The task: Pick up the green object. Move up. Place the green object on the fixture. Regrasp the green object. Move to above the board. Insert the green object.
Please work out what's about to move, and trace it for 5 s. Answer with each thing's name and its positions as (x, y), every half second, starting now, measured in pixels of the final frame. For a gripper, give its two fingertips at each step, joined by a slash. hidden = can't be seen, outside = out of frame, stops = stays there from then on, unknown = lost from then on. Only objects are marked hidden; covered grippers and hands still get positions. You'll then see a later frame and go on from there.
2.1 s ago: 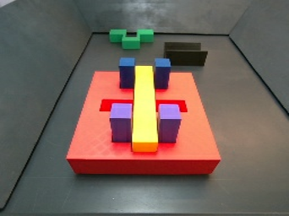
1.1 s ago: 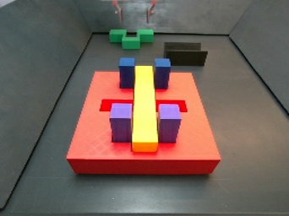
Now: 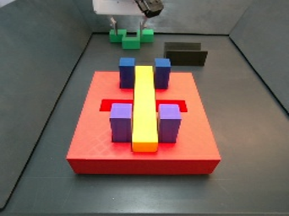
green arch-shaped block: (131, 39) (131, 39) (131, 39) (131, 39) (132, 38) (133, 37) (133, 38) (133, 40) (135, 25) hidden hidden
gripper: (141, 34)/(117, 33) (140, 35)/(117, 35) (144, 39)/(121, 38) (143, 42)/(120, 41) (137, 42)/(126, 42) (137, 41)/(127, 40) (137, 42)/(127, 41) (138, 43)/(127, 43) (137, 24)/(126, 24) (148, 13)/(136, 12) outside

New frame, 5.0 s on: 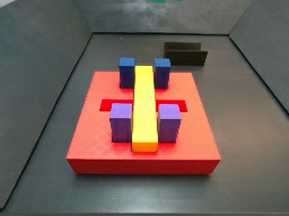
green arch-shaped block: hidden hidden hidden hidden hidden (189, 33) (186, 44) stops
gripper: outside outside outside outside (202, 13)/(187, 15) (197, 28)/(183, 30) (194, 40)/(180, 41) (196, 38)/(182, 40) (207, 37)/(177, 41) (212, 13)/(181, 18) (218, 9)/(186, 13)

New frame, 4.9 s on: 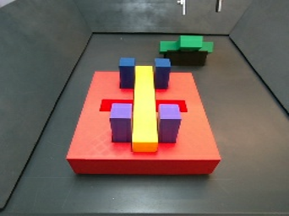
gripper: (217, 9)/(185, 14) (223, 8)/(191, 11) (231, 9)/(197, 12) (234, 12)/(199, 14) (224, 20)/(191, 24) (221, 27)/(188, 31) (208, 34)/(177, 36) (207, 35)/(176, 37) (208, 39)/(177, 41) (208, 41)/(178, 43) (205, 42)/(177, 44)

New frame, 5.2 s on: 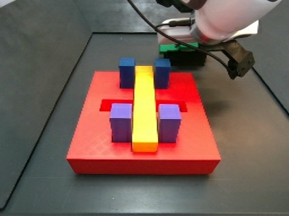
green arch-shaped block: (187, 45) (188, 45) (189, 45) (188, 44) (189, 40) (193, 32) hidden hidden hidden hidden hidden
gripper: (205, 42)/(176, 44) (205, 44)/(177, 45) (198, 44)/(185, 45) (196, 43)/(184, 44) (197, 43)/(184, 44) (206, 10)/(191, 11) outside outside outside outside outside

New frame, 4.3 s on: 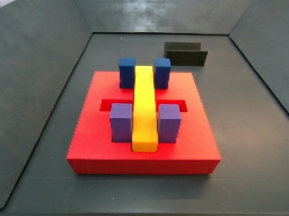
green arch-shaped block: hidden hidden hidden (167, 53) (160, 58) (154, 64) (148, 68) (144, 71) (141, 74) (144, 73) (144, 78)
gripper: outside outside outside (178, 34)/(152, 37) (175, 44)/(151, 47) (166, 49)/(142, 53) (152, 55)/(128, 58) (149, 60)/(125, 63) (151, 59)/(127, 62) (151, 61)/(128, 63) (154, 64)/(132, 66)

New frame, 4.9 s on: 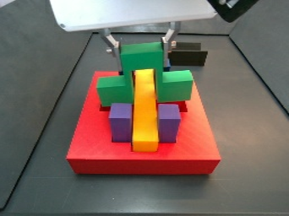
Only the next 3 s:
green arch-shaped block: (144, 77) (144, 80) (144, 82) (144, 86) (144, 92) (144, 98) (144, 102)
gripper: (153, 64)/(130, 66) (154, 68)/(132, 70) (155, 71)/(132, 73) (154, 73)/(132, 75) (152, 80)/(130, 81) (154, 90)/(133, 91) (154, 95)/(134, 96)

